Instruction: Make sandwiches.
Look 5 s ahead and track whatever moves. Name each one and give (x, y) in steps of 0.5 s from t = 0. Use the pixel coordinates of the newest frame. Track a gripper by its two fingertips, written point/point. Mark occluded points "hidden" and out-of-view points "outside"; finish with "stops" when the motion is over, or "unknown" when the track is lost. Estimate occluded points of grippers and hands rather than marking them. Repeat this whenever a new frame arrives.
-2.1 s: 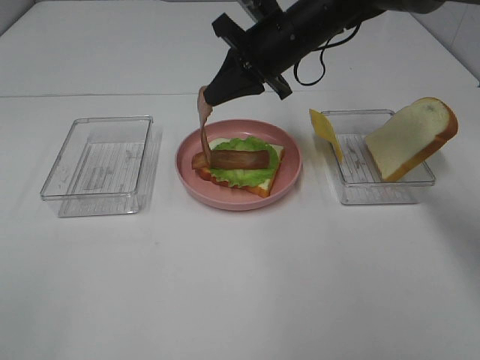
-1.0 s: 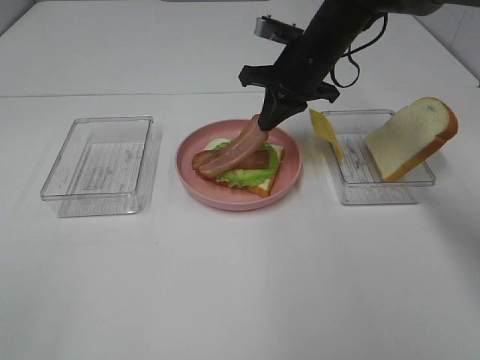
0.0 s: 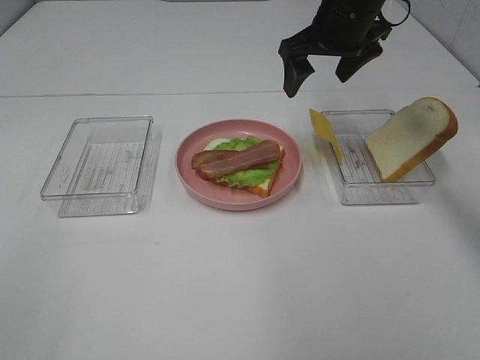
yellow cheese slice: (326, 133) (326, 133) (326, 134) (330, 136) (338, 138) (338, 129) (329, 100) (285, 81) (237, 97) (217, 142) (232, 152)
black robot gripper: (289, 97)/(342, 81) (296, 117)/(347, 98) (302, 130)/(348, 112) (312, 132)/(340, 120) (323, 129)/(334, 123) (329, 116)/(334, 112) (331, 78)/(336, 76) (292, 53)/(296, 55) (241, 66)/(246, 70) (221, 114)/(226, 118) (244, 128)/(256, 131)

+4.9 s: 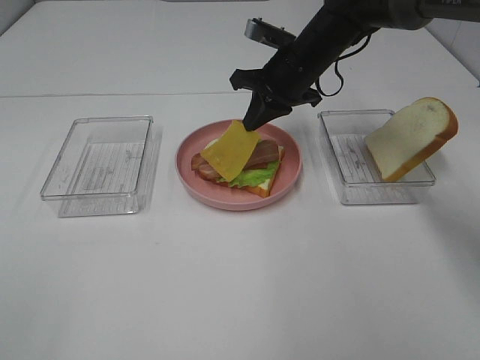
white bread slice: (410, 139) (410, 139) (410, 139) (410, 139) (410, 139) (410, 139) (405, 131) (389, 103) (308, 113) (226, 123) (225, 137)
black robot gripper: (245, 127)/(250, 130) (241, 130)/(273, 131) (294, 91)/(343, 81) (373, 85)/(429, 78) (416, 84)/(473, 92) (410, 106)/(455, 115) (416, 111)/(445, 108) (403, 84)/(428, 81) (324, 93)/(348, 93) (245, 102)/(269, 105) (242, 115)/(268, 120)

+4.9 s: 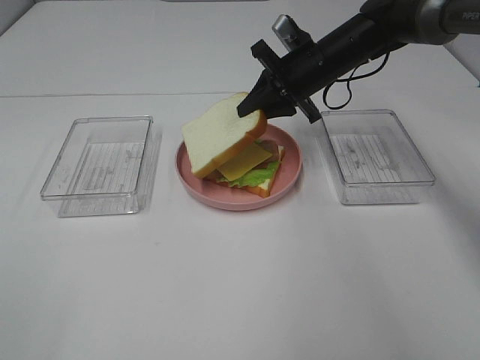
white bread slice: (223, 135) (230, 142) (237, 148) stops
black robot gripper: (240, 115)/(263, 119) (247, 115)/(279, 123) (255, 114)/(296, 127) (286, 91)/(335, 98) (349, 52)/(414, 52) outside outside outside outside outside outside

